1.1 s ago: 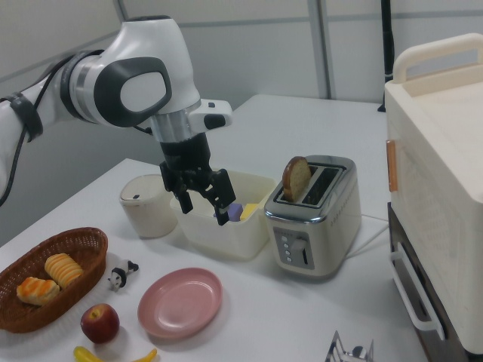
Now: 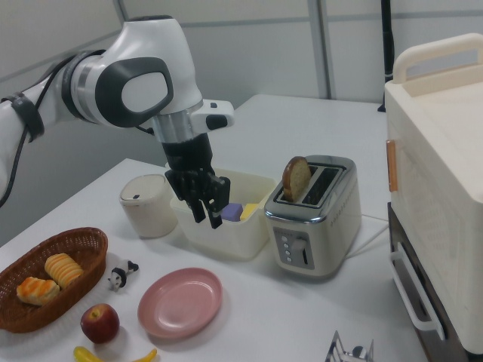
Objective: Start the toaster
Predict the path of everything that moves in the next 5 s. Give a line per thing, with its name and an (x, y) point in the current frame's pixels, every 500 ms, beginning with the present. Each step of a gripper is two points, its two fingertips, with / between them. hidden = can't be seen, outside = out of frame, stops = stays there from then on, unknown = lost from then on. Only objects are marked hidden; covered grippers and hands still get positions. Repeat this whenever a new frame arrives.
toaster lever: (299, 246) (299, 246) (299, 246) (299, 246) (299, 246) (299, 246) (299, 249) (301, 256) (302, 262) (303, 266) (303, 266)
gripper: (219, 226)/(202, 220) (211, 224)/(210, 224) (212, 223)/(211, 223) (225, 227)/(225, 227) (267, 224)/(267, 224) (288, 233)/(287, 233) (297, 249)/(297, 248) (302, 254)/(302, 254) (304, 259)/(303, 259) (305, 265)/(304, 265) (305, 265)/(304, 265)

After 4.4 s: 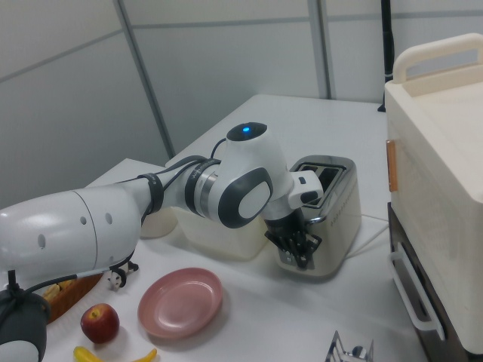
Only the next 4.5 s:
toaster lever: (303, 266) (303, 266) (303, 266) (302, 263) (300, 252) (299, 246) stops
gripper: (305, 265)/(304, 264) (305, 265)/(304, 265) (305, 265)/(304, 265) (305, 264)/(305, 264) (303, 248)/(303, 248) (275, 228)/(275, 228) (228, 218)/(228, 218) (186, 214)/(186, 214) (186, 218)/(169, 214) (195, 216)/(161, 207)

